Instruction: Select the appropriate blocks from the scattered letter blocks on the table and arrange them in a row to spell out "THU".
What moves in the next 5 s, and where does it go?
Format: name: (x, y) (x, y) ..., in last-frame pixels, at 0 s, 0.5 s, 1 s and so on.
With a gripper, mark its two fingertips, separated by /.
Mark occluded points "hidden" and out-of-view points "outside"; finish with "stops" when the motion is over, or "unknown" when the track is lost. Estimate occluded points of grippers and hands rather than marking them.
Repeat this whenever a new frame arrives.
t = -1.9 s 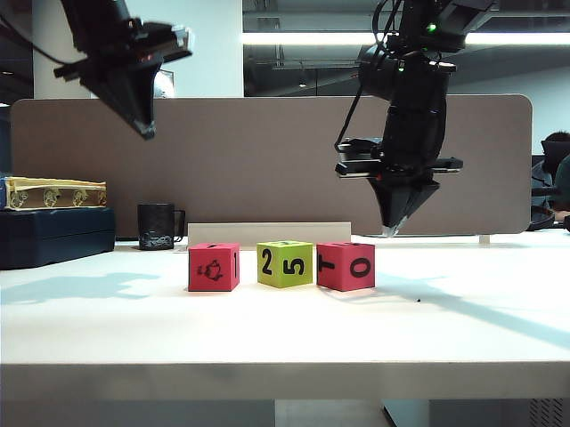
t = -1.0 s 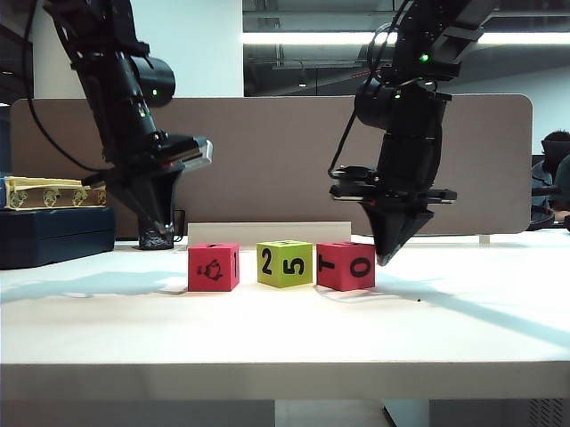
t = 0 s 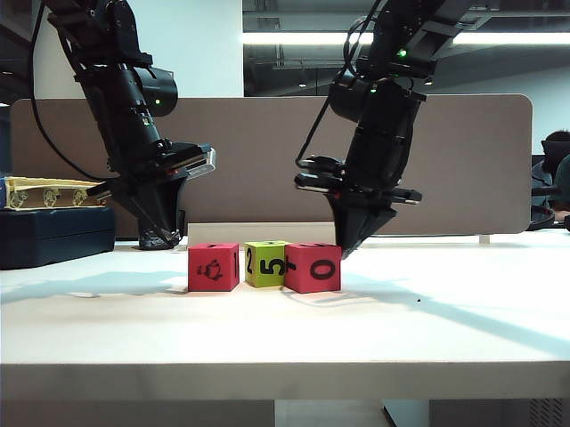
red block with T and O: (313, 268) (313, 268) (313, 268) (316, 267) (333, 265) (355, 262) stops
robot's left gripper: (175, 245)/(177, 244) (191, 176)/(192, 175) (193, 177)/(194, 177) (190, 179)/(192, 178) (190, 179)/(191, 178) (192, 178)/(193, 178) (198, 177)/(209, 172) (239, 176)/(268, 171) (234, 213)/(268, 214) (247, 232)/(282, 235) (253, 242)/(286, 247)
robot's right gripper: (339, 258)/(341, 258) (322, 221)/(323, 221) (275, 231)/(276, 231) (285, 259)/(286, 259) (307, 260)/(308, 260) (337, 258)/(338, 258) (313, 161)/(323, 162) (343, 123)/(359, 127) (352, 76)/(380, 83) (356, 72)/(385, 80) (355, 72)/(384, 80)

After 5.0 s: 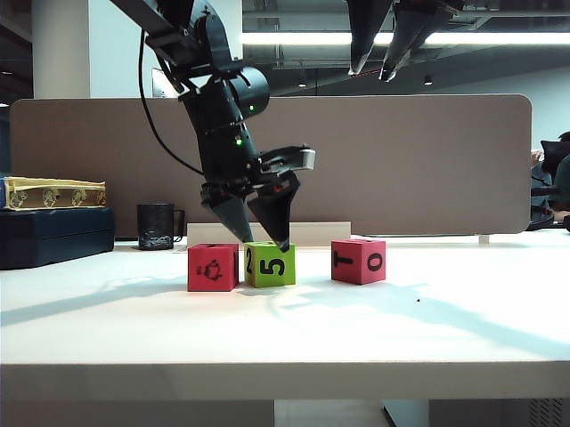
green number block: (270, 264) (271, 264) (287, 266) (291, 266) (306, 266) (310, 266) (310, 266) (310, 266) (310, 266) (303, 267) (283, 269)
red block with T and O: (359, 262) (359, 262) (359, 262) (359, 262) (359, 262) (359, 262) (359, 262) (359, 262) (359, 262) (346, 262) (322, 264)
robot's left gripper: (253, 245)/(286, 250) (254, 252)/(281, 256) (267, 255)/(297, 258) (261, 263)/(293, 264) (280, 264)/(313, 264) (279, 267)/(313, 266) (254, 185)/(272, 184) (199, 175)/(204, 174) (194, 160)/(196, 160) (197, 154)/(198, 153) (195, 154)/(196, 153)
robot's right gripper: (355, 72)/(383, 80) (353, 71)/(381, 80) (351, 71)/(380, 79) (351, 70)/(379, 79) (350, 70)/(378, 78) (352, 71)/(380, 79) (383, 126)/(404, 125) (392, 181)/(394, 181) (385, 239)/(387, 238) (364, 253)/(366, 253) (346, 257)/(347, 257)

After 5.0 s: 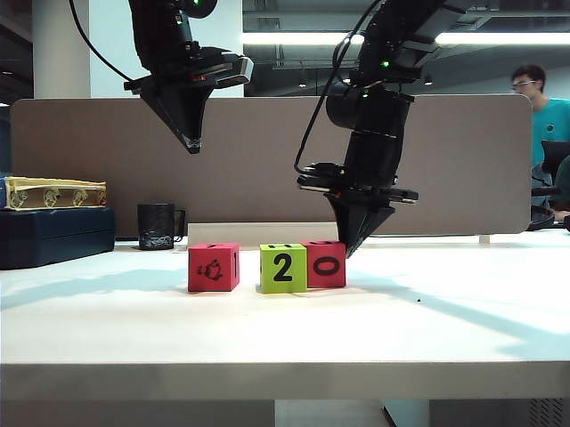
green number block: (283, 269) (270, 269) (255, 270) (244, 271) stops
red block with T and O: (322, 264) (310, 265) (298, 266) (289, 267) stops
robot's left gripper: (195, 154)/(196, 153) (194, 154)/(195, 154) (194, 154)/(196, 154) (196, 153)/(197, 153) (152, 43)/(154, 43) outside outside outside outside (110, 11)/(112, 10) (107, 11)/(109, 10)
robot's right gripper: (346, 257)/(347, 257) (339, 259)/(340, 260) (319, 260)/(321, 261) (318, 223)/(319, 224) (255, 225)/(256, 226) (236, 265)/(238, 265) (242, 269)/(243, 269) (242, 264)/(243, 263) (246, 241)/(247, 241) (309, 146)/(311, 146) (340, 62)/(341, 63)

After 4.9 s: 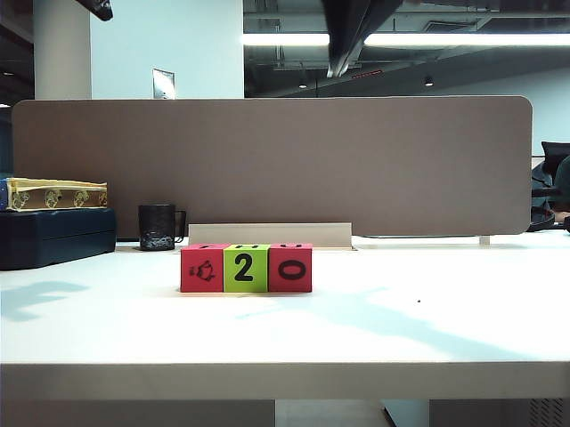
robot's left gripper: (109, 20)/(110, 19) (80, 19)/(81, 18) (13, 59)/(14, 59) outside outside outside outside outside outside stops
robot's right gripper: (335, 75)/(337, 75) outside outside outside outside stops

